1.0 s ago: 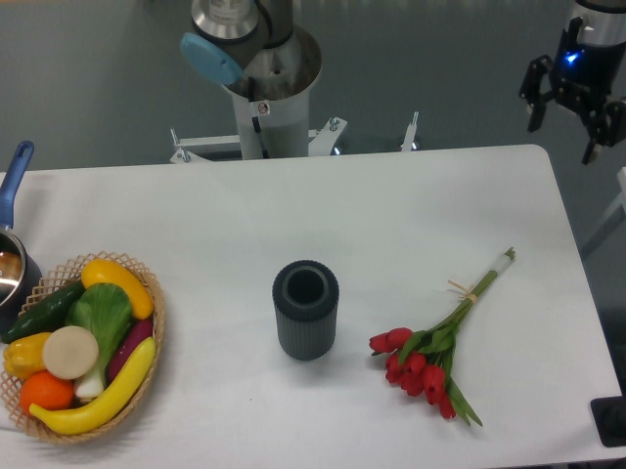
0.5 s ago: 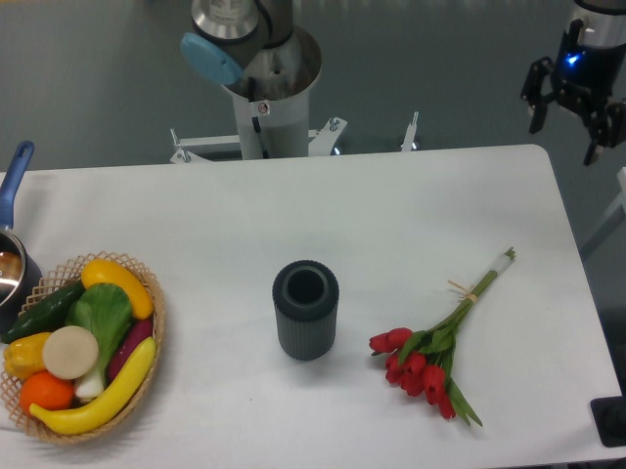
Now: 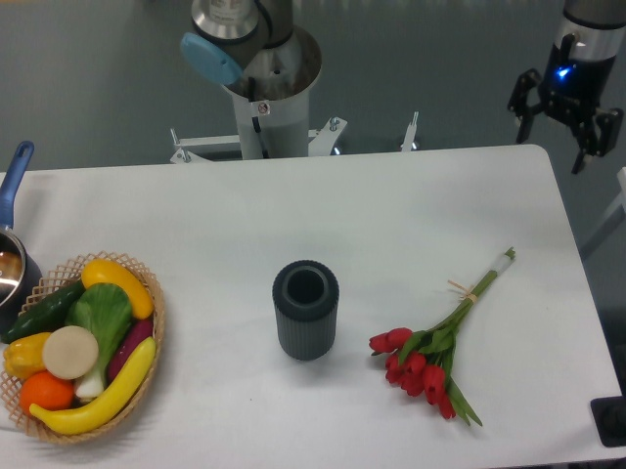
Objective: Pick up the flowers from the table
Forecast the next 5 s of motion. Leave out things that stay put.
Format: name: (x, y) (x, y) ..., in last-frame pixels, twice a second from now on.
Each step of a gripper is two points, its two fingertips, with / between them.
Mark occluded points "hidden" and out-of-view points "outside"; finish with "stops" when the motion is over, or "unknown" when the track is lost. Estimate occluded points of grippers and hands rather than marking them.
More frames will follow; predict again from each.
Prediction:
gripper: (572, 168)/(522, 139) (550, 197)/(497, 172) (516, 247)/(462, 221) (499, 286)/(446, 261) (477, 312)/(428, 285) (482, 331)/(435, 303) (468, 342)/(422, 313) (464, 346)/(419, 318) (455, 349)/(411, 320) (447, 351)/(412, 327) (442, 345)/(422, 332)

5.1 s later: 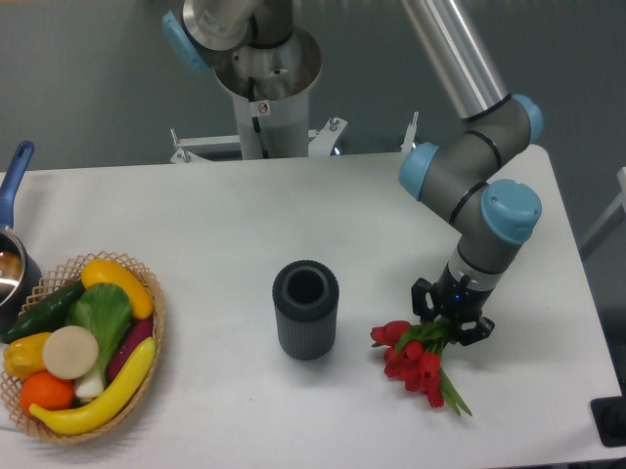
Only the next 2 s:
red tulip bouquet: (433, 339) (452, 332) (485, 317) (516, 273) (540, 241)
gripper: (443, 344)/(424, 332) (459, 338)/(442, 328) (493, 333)/(471, 323) (515, 298)/(489, 289) (544, 266)/(515, 257)

